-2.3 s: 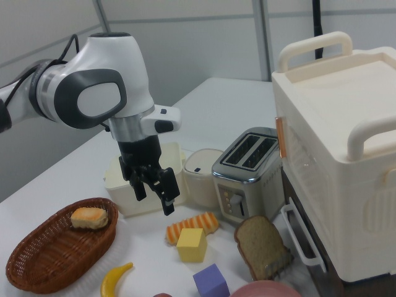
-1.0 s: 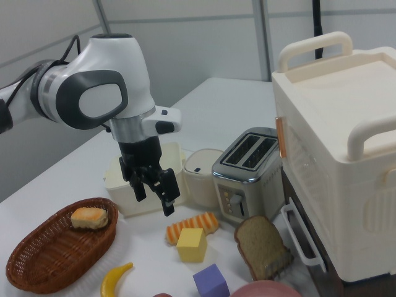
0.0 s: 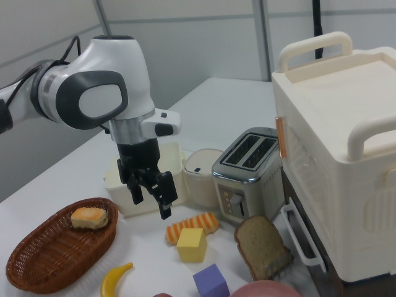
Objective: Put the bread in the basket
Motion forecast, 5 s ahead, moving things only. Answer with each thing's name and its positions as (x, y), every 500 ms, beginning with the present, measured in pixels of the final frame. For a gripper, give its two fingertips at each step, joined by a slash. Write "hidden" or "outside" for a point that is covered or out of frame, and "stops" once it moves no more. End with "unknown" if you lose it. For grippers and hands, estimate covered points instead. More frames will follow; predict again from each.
gripper: (166, 216)/(141, 203) (167, 218)/(141, 204) (166, 222)/(141, 209) (169, 223)/(144, 210) (182, 218)/(163, 202) (191, 212)/(178, 193) (200, 212)/(189, 192) (202, 213)/(191, 193) (203, 218)/(192, 200) (209, 216)/(197, 198) (213, 221)/(201, 204)

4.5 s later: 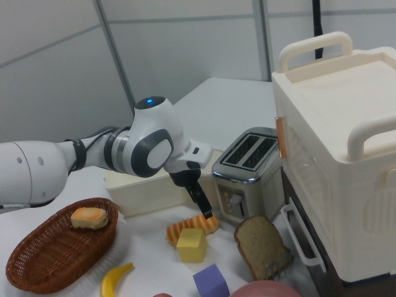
long striped bread: (192, 228) (192, 228) (192, 228) (192, 228) (192, 228) (192, 228) (193, 227) (193, 218) (194, 210) (182, 202) (149, 199)
gripper: (209, 216)/(197, 199) (214, 220)/(201, 203) (214, 223)/(201, 207) (212, 224)/(199, 208) (210, 228)/(197, 212) (210, 228)/(198, 213) (211, 231)/(200, 219) (207, 227)/(205, 224) (210, 206)/(208, 204) (202, 198)/(199, 195) (164, 192)/(162, 190)

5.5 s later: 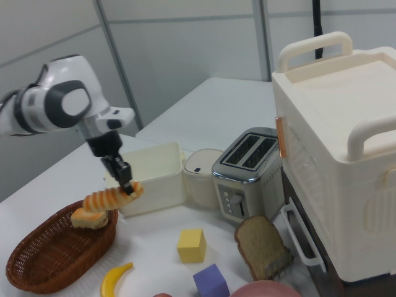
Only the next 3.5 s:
long striped bread: (113, 198) (75, 209) (46, 218) (32, 222) (43, 231) (56, 241) (61, 244) (61, 244)
gripper: (131, 193)/(129, 191) (94, 204)/(91, 203) (59, 211)/(56, 211) (50, 214)/(46, 214) (56, 209)/(39, 209) (66, 199)/(49, 198) (122, 180)/(106, 174) (171, 198)/(152, 185)

